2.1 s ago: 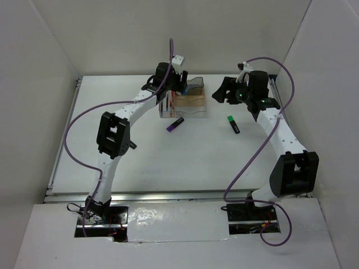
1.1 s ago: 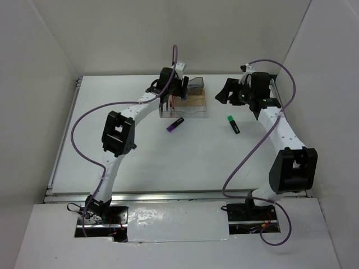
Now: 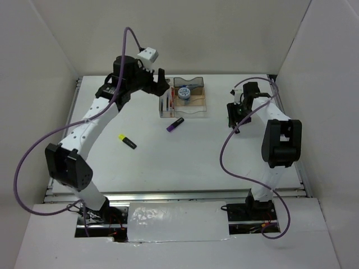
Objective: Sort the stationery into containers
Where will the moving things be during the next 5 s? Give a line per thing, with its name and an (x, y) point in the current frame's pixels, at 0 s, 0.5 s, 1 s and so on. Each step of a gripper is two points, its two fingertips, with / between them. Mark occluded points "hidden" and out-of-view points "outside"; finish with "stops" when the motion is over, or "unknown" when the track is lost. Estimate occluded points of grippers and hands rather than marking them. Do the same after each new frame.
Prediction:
green-capped black highlighter: (233, 124) (234, 124) (235, 124) (230, 121) (205, 103) (190, 106) (190, 108) (190, 114) stops
robot's left gripper: (155, 79)/(170, 86) (152, 101)/(166, 108) (152, 101)/(166, 108) (150, 106)/(163, 112) (144, 106)/(157, 112) (141, 109)/(155, 113) (140, 112)/(154, 116) (146, 123)/(158, 128) (160, 130)/(170, 136) (168, 124)/(177, 130) (169, 122)/(178, 127)
robot's right gripper: (229, 126)/(237, 125) (230, 123)/(238, 121) (232, 125)/(236, 123) (224, 121)/(227, 118) (201, 103)/(202, 98) (195, 106)/(195, 102) (194, 107)/(194, 98) (189, 105)/(191, 95) (211, 99)/(220, 92) (211, 105)/(220, 98) (212, 104)/(221, 97)

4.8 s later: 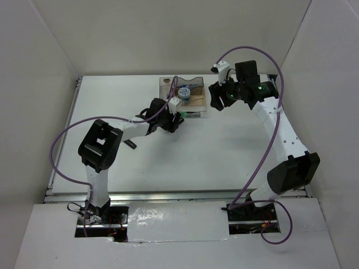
purple-capped black highlighter: (175, 124) (175, 124) (177, 132) (186, 111) (178, 105) (178, 105) (185, 107) stops
robot's left gripper: (169, 121)/(178, 127) (169, 126)/(176, 129) (171, 133)/(174, 136) (178, 110)/(180, 116) (178, 97)/(179, 103) (182, 98)/(182, 103) (183, 96)/(185, 108) (148, 84)/(150, 97) (127, 131)/(124, 141) (131, 133)/(126, 145) (129, 137)/(126, 145)

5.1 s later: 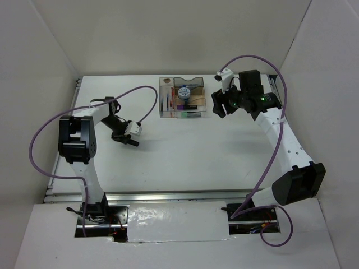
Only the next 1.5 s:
yellow-capped black highlighter: (130, 141) (163, 112) (189, 102) (193, 111)
robot's left gripper: (129, 138)/(127, 144) (157, 116)/(157, 122) (188, 100)/(189, 105) (189, 96)/(191, 109)
robot's right gripper: (213, 110)/(222, 103) (216, 115)/(231, 106) (224, 122)/(239, 115) (227, 122)/(242, 116)

